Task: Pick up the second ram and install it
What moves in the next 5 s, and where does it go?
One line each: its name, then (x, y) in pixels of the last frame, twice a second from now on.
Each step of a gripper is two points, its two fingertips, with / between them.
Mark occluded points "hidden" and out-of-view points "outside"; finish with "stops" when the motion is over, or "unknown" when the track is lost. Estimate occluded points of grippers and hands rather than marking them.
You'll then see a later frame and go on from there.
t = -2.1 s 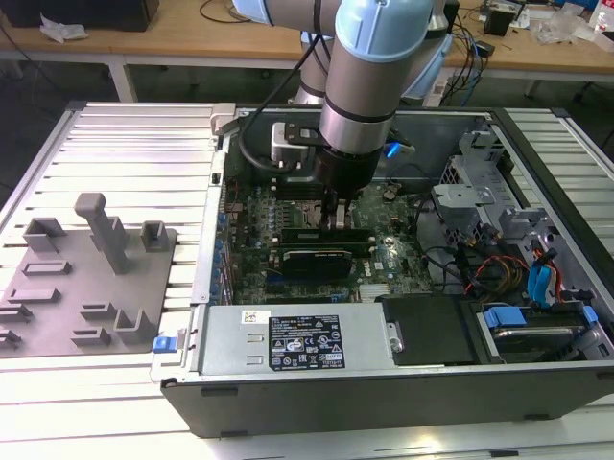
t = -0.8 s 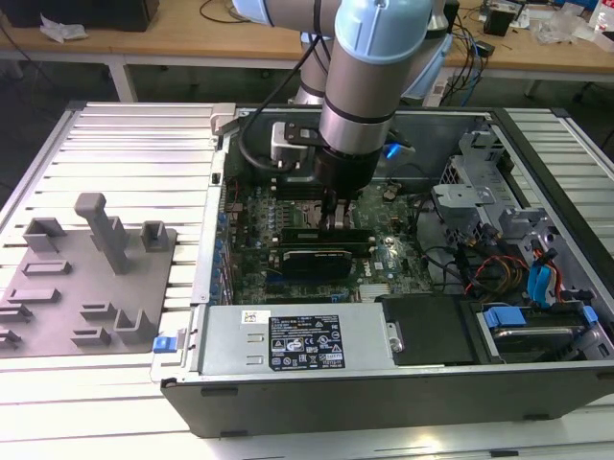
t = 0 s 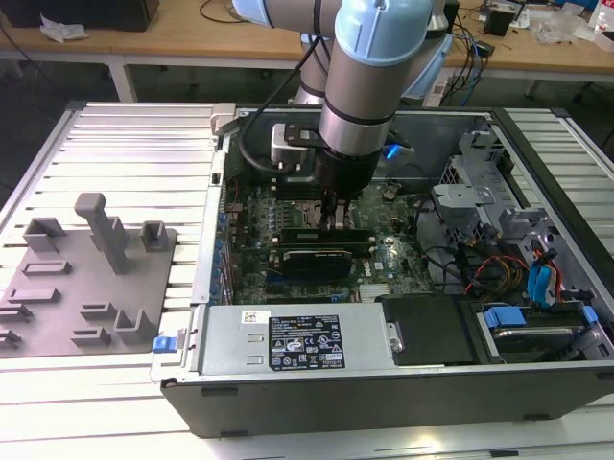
gripper: (324, 234)/(324, 236) (324, 234)/(324, 236) (324, 235)/(324, 237) (325, 229)/(325, 235) (327, 216)/(327, 217) (327, 211)/(327, 211) (327, 211)/(327, 211) (333, 212)/(333, 212) (347, 215)/(347, 215) (361, 218)/(361, 218) (367, 223)/(367, 224)

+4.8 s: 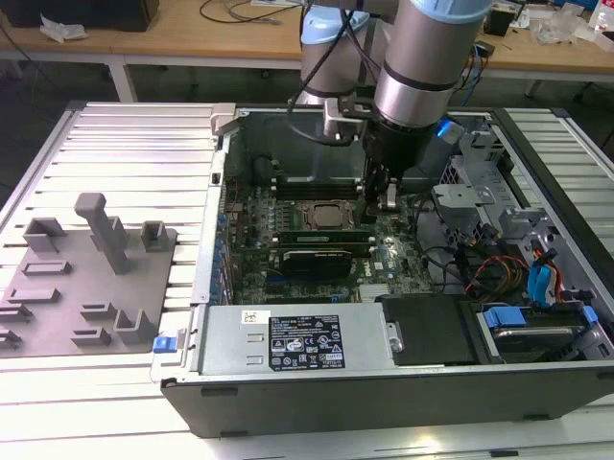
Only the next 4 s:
gripper: (367, 220)/(367, 220) (363, 229)/(363, 229) (361, 233)/(361, 233) (361, 229)/(361, 229) (343, 229)/(343, 229) (319, 229)/(319, 229) (301, 229)/(301, 230) (295, 232)/(295, 232) (305, 226)/(305, 227)

